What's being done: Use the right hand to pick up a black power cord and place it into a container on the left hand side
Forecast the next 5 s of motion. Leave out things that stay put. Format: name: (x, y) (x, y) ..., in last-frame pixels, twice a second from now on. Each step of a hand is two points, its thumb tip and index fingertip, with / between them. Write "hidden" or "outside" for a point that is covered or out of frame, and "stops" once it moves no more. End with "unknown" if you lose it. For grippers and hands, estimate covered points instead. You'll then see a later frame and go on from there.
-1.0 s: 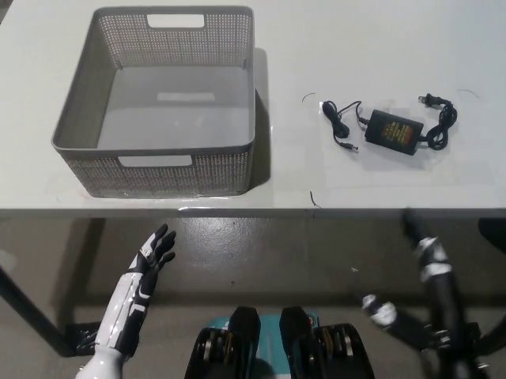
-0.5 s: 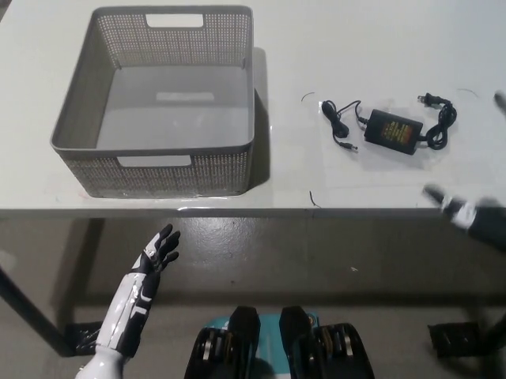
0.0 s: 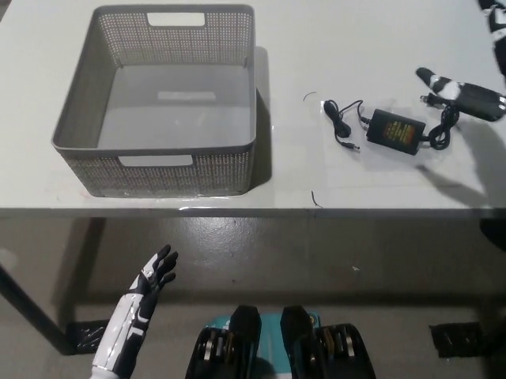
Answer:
black power adapter with cord: (392, 130) (392, 130) (392, 130) (392, 130) (392, 130) (392, 130) (396, 123) (404, 111) (411, 51) hidden (241, 0)
left hand: (153, 293)/(169, 246) (157, 295)/(172, 250) (161, 295)/(176, 246) (167, 288)/(182, 238) (169, 285)/(184, 236) (173, 277)/(188, 228) (174, 276)/(188, 228) (174, 275)/(188, 228) (175, 276)/(188, 229) (178, 278)/(190, 231) (183, 283)/(190, 236)
right hand: (417, 71)/(478, 0) (401, 91)/(434, 35) (408, 126)/(425, 78) (407, 137)/(420, 94) (400, 141)/(414, 99) (376, 151)/(392, 112) (389, 142)/(398, 104) (396, 128)/(406, 87) (394, 67)/(410, 16) outside outside

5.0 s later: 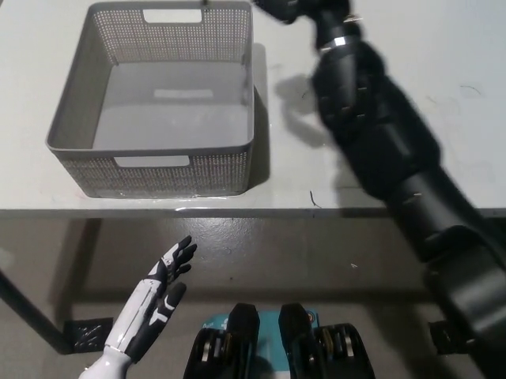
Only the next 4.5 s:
black power adapter with cord: (241, 0) (190, 10) (204, 47) (230, 118) stops
left hand: (183, 283)/(190, 236) (182, 285)/(194, 241) (188, 281)/(201, 237) (204, 276)/(214, 231) (211, 277)/(219, 232) (213, 280)/(220, 236) (210, 280)/(217, 238) (187, 272)/(199, 231) (184, 287)/(191, 243) (152, 301)/(157, 258)
right hand: outside (168, 12)/(191, 0) (183, 50)/(204, 2) (207, 79)/(233, 6) (256, 51)/(299, 2) (314, 89)/(364, 16) (357, 283)/(406, 208) (355, 323)/(387, 257) (351, 320)/(379, 252) (322, 312)/(347, 239)

